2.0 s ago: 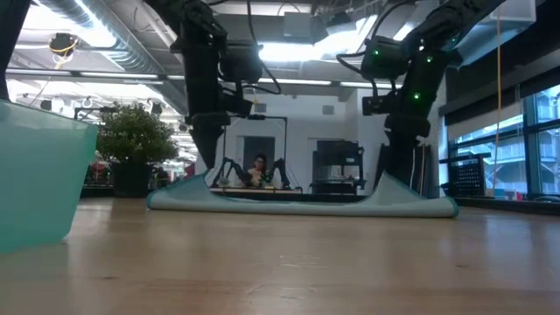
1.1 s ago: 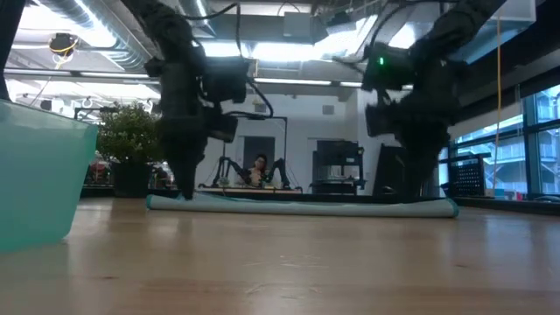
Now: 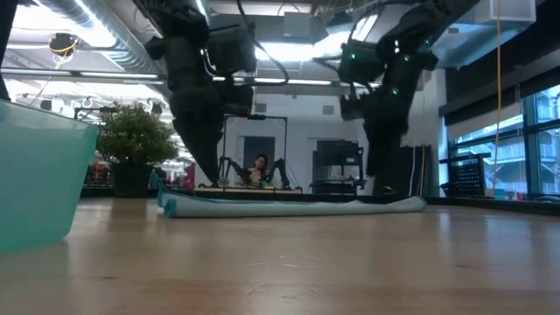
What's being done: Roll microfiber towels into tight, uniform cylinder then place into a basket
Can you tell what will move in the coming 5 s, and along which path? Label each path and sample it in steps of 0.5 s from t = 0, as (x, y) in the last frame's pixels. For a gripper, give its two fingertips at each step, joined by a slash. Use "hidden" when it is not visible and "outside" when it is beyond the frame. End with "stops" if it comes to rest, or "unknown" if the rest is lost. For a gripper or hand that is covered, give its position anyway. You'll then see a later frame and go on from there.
white microfiber towel with teal trim: (287, 207) (284, 207) (277, 208) (270, 209) (275, 209) (281, 209) (283, 209) (283, 209) (287, 208) (281, 192) (280, 187)
robot's left gripper: (215, 181)/(214, 180) (178, 208)/(177, 208) (188, 206)/(185, 203) (210, 176)/(208, 175) (210, 213)/(209, 213) (227, 202)/(225, 200) (237, 130)/(236, 127) (234, 112)/(234, 108) stops
robot's right gripper: (371, 175)/(372, 178) (374, 211)/(375, 214) (345, 205)/(349, 206) (331, 179)/(330, 185) (330, 209)/(330, 211) (318, 182)/(316, 184) (376, 140)/(350, 146) (368, 225)/(342, 219) (351, 225)/(349, 225) (308, 163)/(308, 163) (309, 168)/(309, 168)

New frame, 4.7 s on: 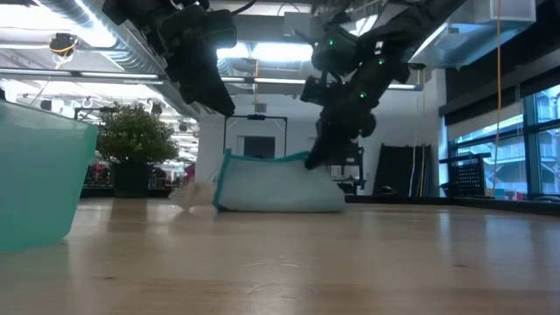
white microfiber towel with teal trim: (278, 185) (281, 189) (283, 193) (283, 197) (282, 201) (283, 201) (284, 201) (284, 199) (287, 195) (292, 190) (292, 190)
robot's left gripper: (232, 114)/(232, 110) (232, 114)/(232, 110) (232, 114)/(232, 110) (232, 114)/(232, 110) (220, 125)/(220, 122) (220, 125)/(221, 121) (221, 125)/(221, 122) (218, 136)/(217, 133) (215, 141)/(214, 139) stops
robot's right gripper: (308, 166)/(308, 166) (307, 176)/(307, 176) (311, 178)/(311, 178) (308, 173)/(309, 169) (310, 162)/(308, 166) (322, 197)/(317, 196) (331, 211)/(329, 209) (337, 204)/(337, 205) (332, 176)/(332, 176) (326, 170)/(326, 170) (318, 176)/(318, 176)

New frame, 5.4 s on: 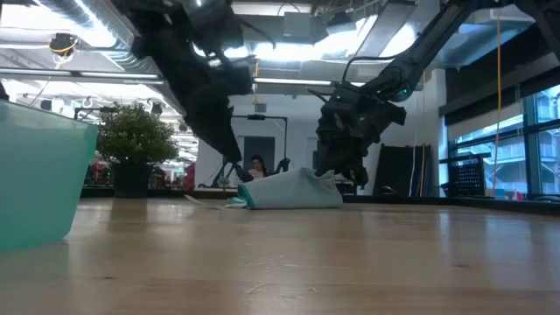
white microfiber towel with teal trim: (291, 192) (291, 192) (291, 192) (291, 193) (290, 193) (287, 192) (277, 192) (265, 192) (258, 194) stops
robot's left gripper: (238, 161)/(239, 160) (253, 185)/(255, 183) (252, 186)/(253, 185) (252, 175)/(252, 175) (246, 194)/(246, 194) (237, 206)/(237, 206) (235, 210)/(235, 210) (232, 212)/(232, 212) (230, 213)/(230, 213) (231, 180)/(231, 180) (216, 191)/(216, 191)
robot's right gripper: (318, 175)/(318, 176) (318, 175)/(318, 176) (318, 175)/(318, 176) (318, 175)/(318, 176) (318, 175)/(318, 176) (319, 172)/(319, 172) (311, 160)/(312, 161) (294, 167)/(294, 167) (281, 189)/(281, 189) stops

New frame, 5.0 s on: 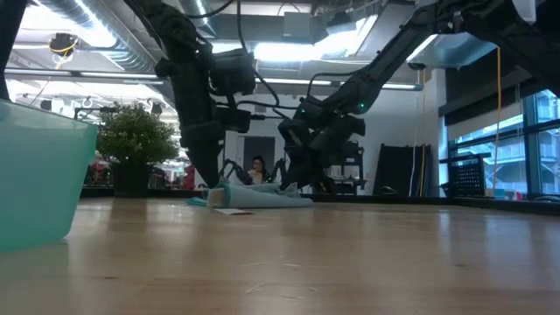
white microfiber towel with teal trim: (255, 197) (257, 197) (257, 197) (257, 197) (254, 198) (246, 200) (241, 201) (241, 201) (242, 201) (239, 202) (236, 200)
robot's left gripper: (216, 191)/(216, 191) (220, 189)/(220, 190) (233, 163)/(235, 162) (263, 189)/(265, 190) (258, 203)/(258, 202) (237, 201)/(233, 198) (228, 112)/(227, 109) (209, 89)/(209, 86) stops
robot's right gripper: (283, 188)/(284, 190) (279, 182)/(287, 194) (287, 176)/(297, 189) (306, 145)/(316, 156) (321, 96)/(328, 107) (331, 67)/(333, 78) (346, 55)/(337, 65) (321, 111)/(307, 113) (311, 196)/(297, 191) (311, 224)/(299, 216) (302, 217)/(301, 217)

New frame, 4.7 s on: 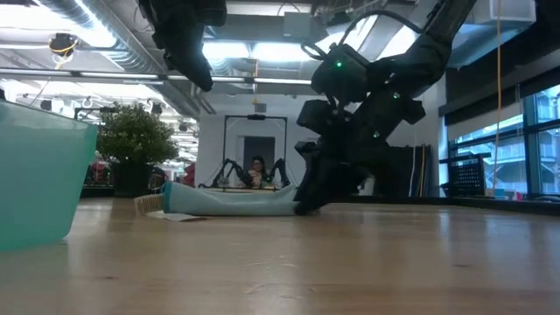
white microfiber towel with teal trim: (238, 201) (235, 199) (241, 186) (245, 182) (251, 183) (259, 185) (261, 187) (263, 189) (258, 196) stops
robot's left gripper: (210, 90)/(210, 86) (210, 90)/(210, 86) (203, 102)/(203, 99) (200, 143)/(199, 142) (214, 171)/(215, 172) (217, 202)/(218, 204) (214, 209)/(215, 211) (214, 210)/(214, 212) (214, 209)/(215, 211) (225, 175)/(226, 176) (245, 167)/(246, 167)
robot's right gripper: (308, 225)/(303, 222) (298, 197)/(298, 197) (284, 151)/(284, 152) (285, 149)/(285, 150) (286, 148)/(286, 149) (287, 149)/(287, 150) (289, 154)/(291, 158) (295, 122)/(295, 127) (300, 185)/(301, 188) (303, 201)/(305, 204) (303, 201)/(304, 204)

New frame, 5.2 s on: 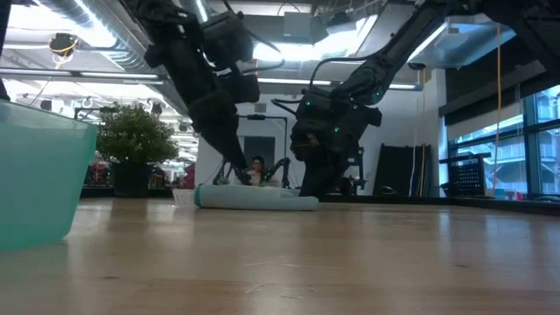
robot's left gripper: (245, 168)/(245, 168) (243, 169)/(244, 169) (237, 173)/(237, 173) (239, 181)/(236, 183) (246, 205)/(242, 209) (247, 208)/(242, 213) (245, 210)/(242, 214) (242, 213)/(240, 216) (240, 215)/(239, 215) (240, 215)/(239, 216) (236, 213)/(235, 214)
robot's right gripper: (303, 201)/(304, 204) (301, 201)/(303, 204) (301, 201)/(303, 204) (300, 200)/(302, 203) (295, 198)/(297, 201) (294, 197)/(296, 200) (293, 197)/(295, 200) (293, 197)/(295, 199) (287, 192)/(289, 195) (279, 187)/(280, 189) (283, 181)/(288, 191)

